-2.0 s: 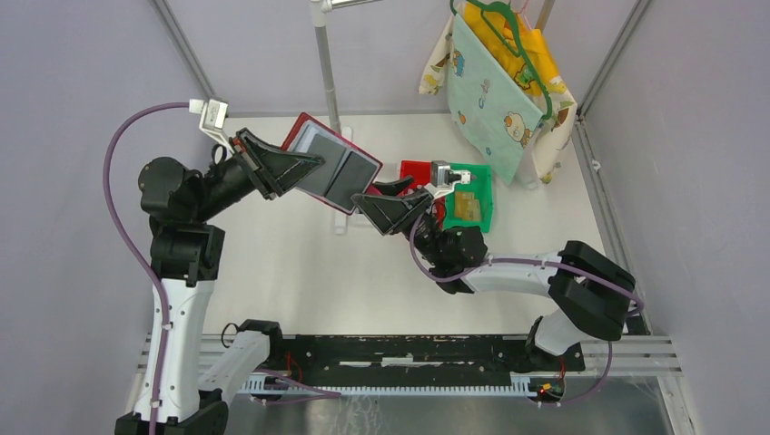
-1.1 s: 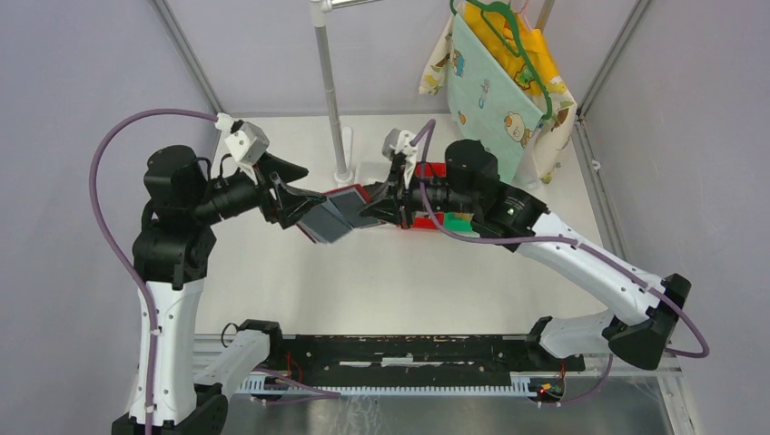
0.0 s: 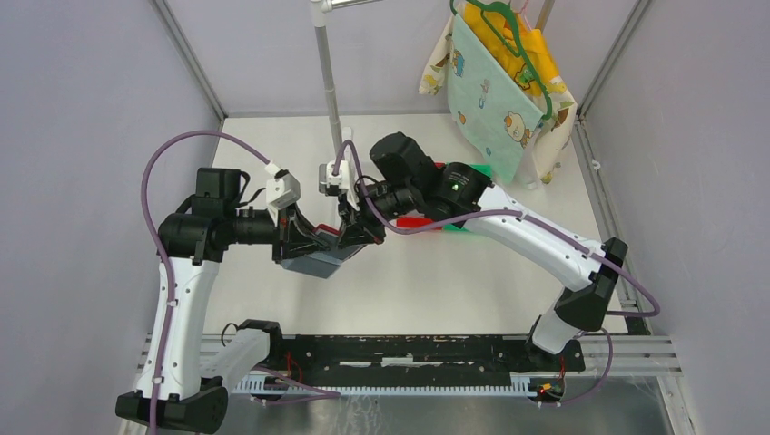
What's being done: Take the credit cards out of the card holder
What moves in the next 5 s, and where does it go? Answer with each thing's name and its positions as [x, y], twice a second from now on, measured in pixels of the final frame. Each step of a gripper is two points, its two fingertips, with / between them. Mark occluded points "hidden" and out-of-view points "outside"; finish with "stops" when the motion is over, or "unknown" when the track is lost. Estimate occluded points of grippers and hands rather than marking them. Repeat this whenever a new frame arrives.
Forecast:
red card holder: [322, 250] [328, 226] [332, 203] [333, 208] [335, 217] [339, 223] [340, 223] [338, 216] [336, 203] [334, 195] [333, 191]
black credit card: [330, 242] [333, 215] [336, 190] [334, 194] [333, 204] [335, 211] [336, 209] [333, 203] [331, 190] [330, 183] [329, 179]
robot's left gripper: [331, 243]/[331, 245] [333, 219]/[333, 219] [332, 189]/[332, 189] [332, 187]/[332, 187] [333, 186]/[337, 193] [336, 200]/[338, 206] [337, 210]/[338, 214] [338, 215]/[338, 215] [337, 191]/[338, 192] [334, 183]/[334, 183] [334, 178]/[335, 178]
robot's right gripper: [337, 243]/[337, 243] [363, 236]/[367, 204] [362, 207]/[358, 184] [349, 190]/[348, 188] [345, 201]/[345, 201] [346, 208]/[346, 208] [345, 208]/[345, 208] [341, 210]/[341, 208] [351, 194]/[355, 168] [376, 189]/[384, 176] [349, 214]/[354, 200]

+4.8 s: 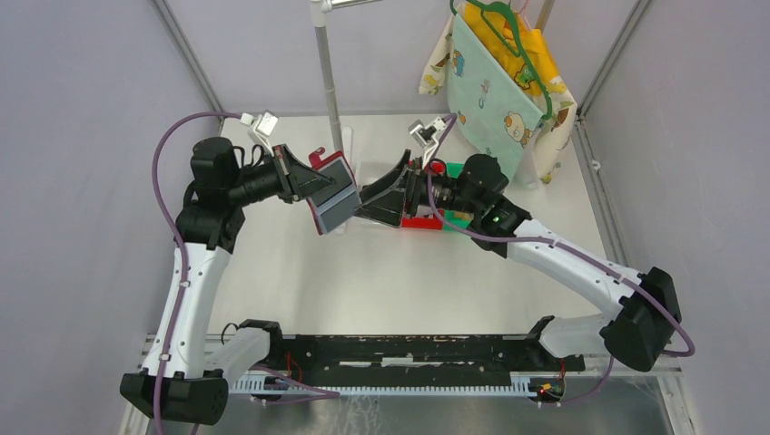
red card holder: [332, 192] [336, 190] [336, 195] [337, 198] [339, 202] [343, 203] [344, 206] [345, 206] [338, 191] stops
black credit card: [328, 180] [331, 177] [331, 182] [332, 187] [336, 193] [339, 196] [341, 197] [341, 198] [337, 185] stops
robot's left gripper: [334, 180]/[334, 180] [335, 176]/[335, 176] [336, 184]/[336, 184] [337, 188]/[337, 188] [337, 193]/[337, 194] [338, 192]/[338, 192] [339, 193]/[339, 193] [340, 194]/[340, 194] [336, 183]/[336, 183] stops
robot's right gripper: [355, 208]/[361, 192] [348, 212]/[352, 203] [344, 203]/[344, 199] [340, 200]/[339, 199] [344, 204]/[344, 204] [348, 207]/[348, 207] [350, 210]/[350, 210] [351, 212]/[351, 211] [352, 207]/[348, 204] [350, 201]/[346, 198] [347, 196]/[346, 196]

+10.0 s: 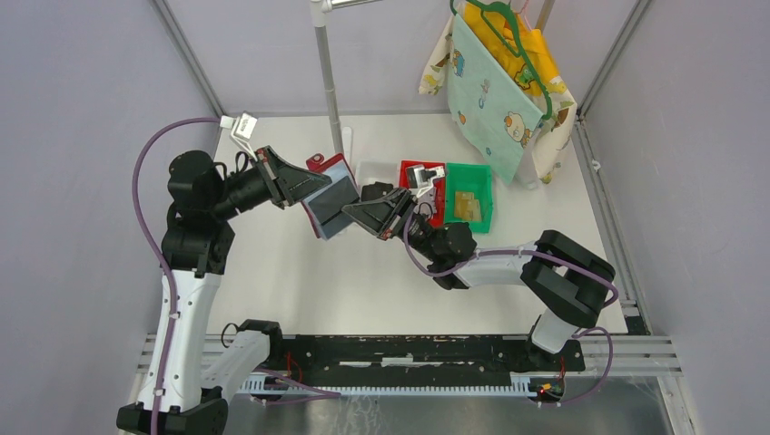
red card holder: [331, 196] [331, 191] [331, 186] [326, 172] [318, 162] [316, 172] [320, 188] [322, 196] [323, 197] [323, 203] [326, 213]
black credit card: [333, 199] [332, 194] [335, 191] [342, 196] [365, 194] [362, 174] [374, 194] stops
robot's left gripper: [329, 177]/[329, 177] [330, 173]/[330, 173] [332, 166]/[332, 166] [328, 156]/[328, 156] [318, 143]/[318, 143] [318, 154]/[318, 154] [323, 170]/[323, 170] [325, 179]/[325, 179] [325, 179]/[325, 179] [326, 186]/[326, 186] [329, 196]/[329, 196]
robot's right gripper: [343, 206]/[342, 206] [338, 202]/[338, 202] [341, 199]/[341, 199] [345, 203]/[345, 203] [364, 200]/[364, 200] [366, 171]/[366, 171] [377, 195]/[377, 195] [375, 190]/[375, 190] [374, 190]/[378, 188] [372, 174]/[393, 162] [381, 217]/[379, 174]

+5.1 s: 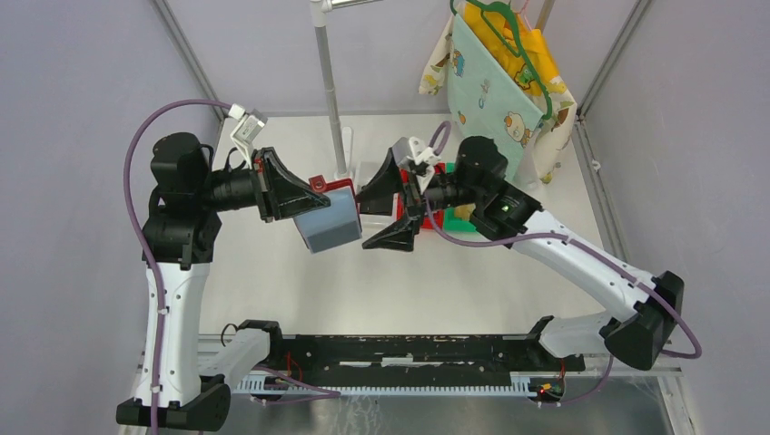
red card holder: [326, 215] [327, 228] [339, 215] [352, 199] [357, 189] [356, 193] [354, 197] [353, 199] [354, 196] [351, 197] [345, 205]
robot's left gripper: [330, 200]/[330, 200] [329, 209]/[329, 209] [325, 204]/[333, 227] [327, 220]/[333, 241] [329, 225]/[331, 237] [328, 222]/[331, 236] [328, 233]/[328, 265] [330, 232]/[330, 243] [329, 233]/[329, 238] [329, 227]/[329, 234] [329, 217]/[330, 232]
robot's right gripper: [363, 243]/[355, 200] [335, 241]/[333, 233] [335, 233]/[335, 233] [353, 201]/[353, 201] [359, 198]/[359, 198] [360, 201]/[359, 201] [355, 204]/[355, 204] [353, 208]/[353, 208] [354, 207]/[354, 207] [354, 207]/[353, 206] [344, 218]/[343, 217]

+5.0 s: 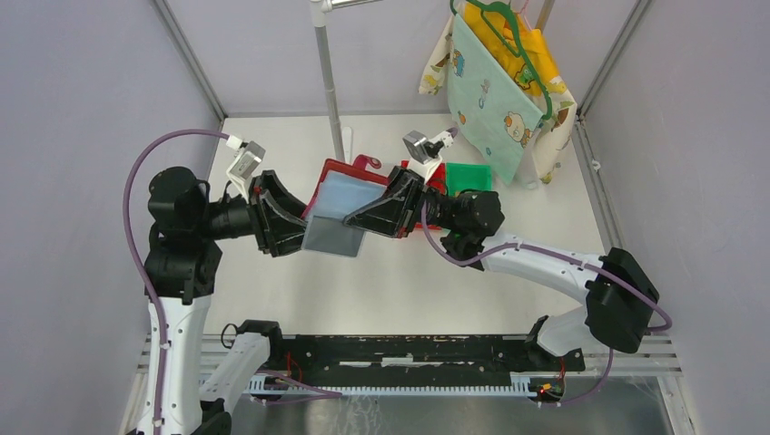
red card holder: [344, 207] [344, 203] [342, 195] [341, 188] [342, 192] [343, 203] [344, 213] [335, 219] [338, 205] [341, 195] [336, 202]
robot's left gripper: [329, 218]/[330, 231] [331, 216]/[331, 218] [332, 205]/[332, 207] [330, 203]/[331, 204] [331, 206]/[331, 207] [330, 219]/[330, 221] [328, 226]/[328, 229] [327, 228]/[327, 232] [326, 220]/[332, 244] [325, 203]/[326, 211] [327, 202]/[327, 208]
robot's right gripper: [343, 221]/[341, 219] [360, 251]/[348, 214] [360, 251]/[374, 200] [346, 238]/[370, 191] [360, 206]/[399, 170] [364, 203]/[394, 165] [353, 228]/[361, 185] [337, 211]/[338, 207] [349, 192]/[349, 192] [363, 183]/[363, 182] [347, 187]/[347, 187]

